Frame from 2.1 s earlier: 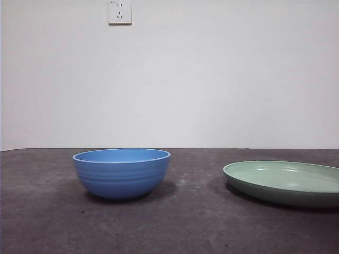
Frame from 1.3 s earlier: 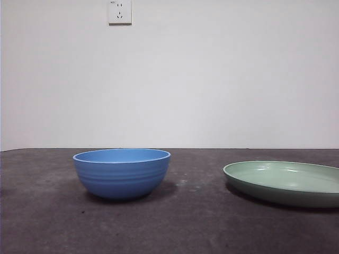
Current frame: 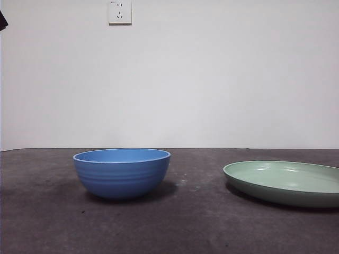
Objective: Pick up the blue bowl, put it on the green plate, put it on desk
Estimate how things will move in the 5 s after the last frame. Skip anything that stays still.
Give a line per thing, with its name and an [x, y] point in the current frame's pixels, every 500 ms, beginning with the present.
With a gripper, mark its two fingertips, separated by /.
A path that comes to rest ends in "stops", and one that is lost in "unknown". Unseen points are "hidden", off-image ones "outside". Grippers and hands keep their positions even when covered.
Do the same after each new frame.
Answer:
blue bowl: [121, 174] [121, 174] [121, 174] [121, 174] [121, 174] [121, 174] [121, 174] [121, 173] [121, 168] [141, 132] [189, 93]
left gripper: [3, 29]/[7, 25] [0, 38]/[18, 9] [12, 51]/[37, 24] [42, 88]/[76, 69] [65, 130]/[99, 124] [74, 156]/[108, 152] [77, 161]/[104, 159] [79, 162]/[93, 161] [87, 158]/[92, 158] [105, 122]/[111, 121] [149, 86]/[155, 85]

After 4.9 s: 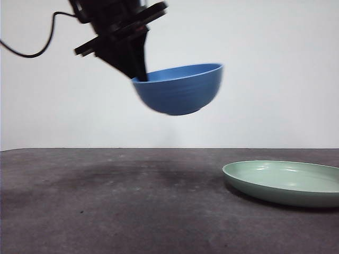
blue bowl: [178, 89] [230, 109] [266, 142] [285, 161] [293, 170] stops
left gripper: [139, 82]/[145, 81] [187, 102]/[193, 102] [221, 134]/[227, 134] [236, 149]/[246, 148] [237, 150]/[261, 147] [184, 21]/[204, 10] outside [80, 55]/[92, 29] [81, 53]/[93, 27] stops

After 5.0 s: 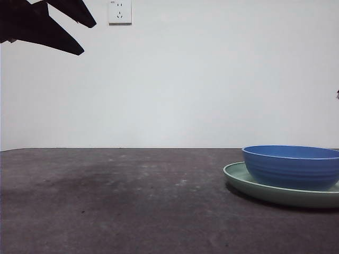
blue bowl: [293, 170] [286, 158] [268, 124] [219, 121] [173, 141] [172, 163] stops
green plate: [290, 185] [285, 173] [271, 138] [222, 135] [176, 155] [175, 177] stops
left gripper: [82, 53]/[94, 26] [82, 53]/[94, 26] [82, 53]/[94, 26] [82, 53]/[94, 26] [82, 53]/[94, 26] [82, 53]/[94, 26] [82, 53]/[94, 26] [82, 53]/[94, 26] [81, 53]/[93, 26] [81, 53]/[93, 26] [84, 44]/[90, 36]
right gripper: outside outside [316, 126]/[323, 130] [271, 132]/[278, 135] [224, 151]/[231, 152] [225, 166]/[236, 169] [232, 135]/[253, 145] [259, 66]/[280, 81] [264, 57]/[285, 74] [262, 64]/[283, 81] [266, 67]/[274, 74]

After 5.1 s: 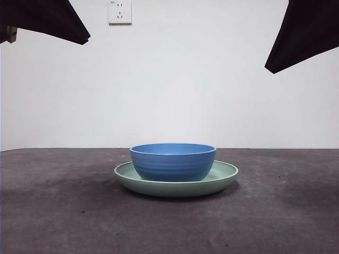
left gripper: [85, 43]/[89, 37] [85, 42]/[89, 36] [77, 7]/[81, 2] outside outside outside outside outside outside outside outside
right gripper: [266, 67]/[273, 72] [266, 67]/[273, 72] [266, 67]/[273, 72] [266, 67]/[273, 72] [266, 67]/[273, 72] [266, 67]/[273, 72] [266, 67]/[273, 72] [266, 67]/[273, 72] [266, 67]/[273, 72] [267, 36]/[273, 42] [314, 8]/[319, 14]

